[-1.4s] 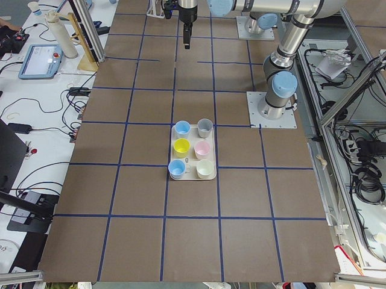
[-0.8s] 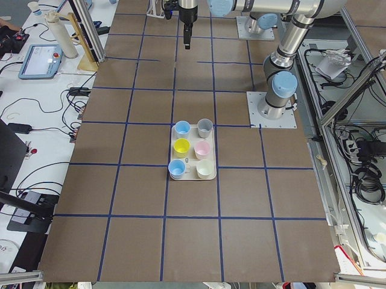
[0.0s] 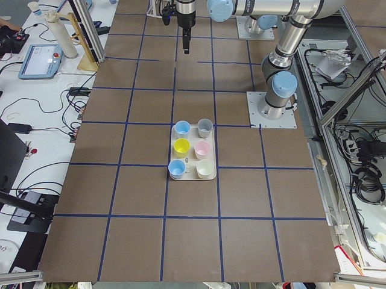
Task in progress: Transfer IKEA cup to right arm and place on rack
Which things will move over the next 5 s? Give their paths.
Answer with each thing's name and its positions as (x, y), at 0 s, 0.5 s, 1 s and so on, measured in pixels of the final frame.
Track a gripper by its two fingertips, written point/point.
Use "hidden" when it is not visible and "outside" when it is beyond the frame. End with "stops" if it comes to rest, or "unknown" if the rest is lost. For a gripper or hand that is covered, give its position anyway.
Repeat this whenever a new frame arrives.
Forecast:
light blue cup: (182, 129) (182, 129) (182, 129) (182, 129) (182, 129) (182, 129) (182, 129) (182, 129) (182, 129) (180, 126) (176, 119)
robot's left gripper: (187, 54)/(188, 41) (183, 66)/(185, 53) (178, 91)/(184, 76) (175, 116)/(183, 102) (172, 124)/(181, 112) (170, 131)/(180, 120) (173, 138)/(181, 127) (173, 139)/(181, 128) (174, 139)/(181, 129) (175, 138)/(181, 130) (176, 132)/(176, 132)

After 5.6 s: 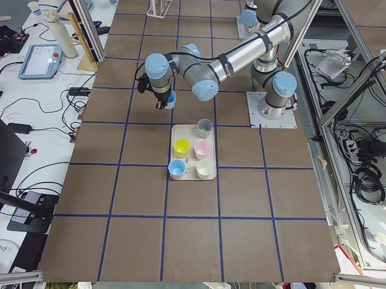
light blue cup: (169, 99) hidden hidden (174, 2) (176, 1) hidden hidden hidden hidden hidden hidden
robot's left gripper: (166, 106)/(166, 106) (164, 67)/(164, 67) (171, 36)/(171, 36) (177, 13)/(177, 13) outside outside outside stops

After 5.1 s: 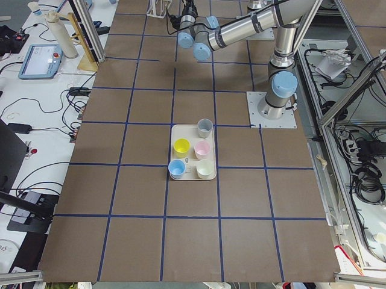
robot's left gripper: outside outside outside outside outside (193, 0)/outside (191, 11)/outside (179, 28)/(169, 14) (164, 41)/(156, 25) (162, 58)/(158, 44) (170, 60)/(169, 48)

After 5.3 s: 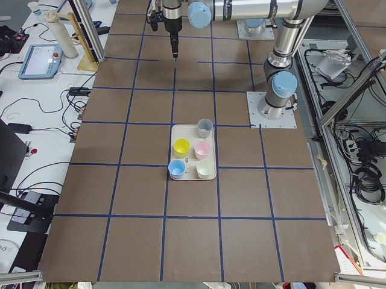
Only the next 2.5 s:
robot's left gripper: (176, 57)/(175, 45) (180, 49)/(181, 38) (183, 45)/(184, 34) stops

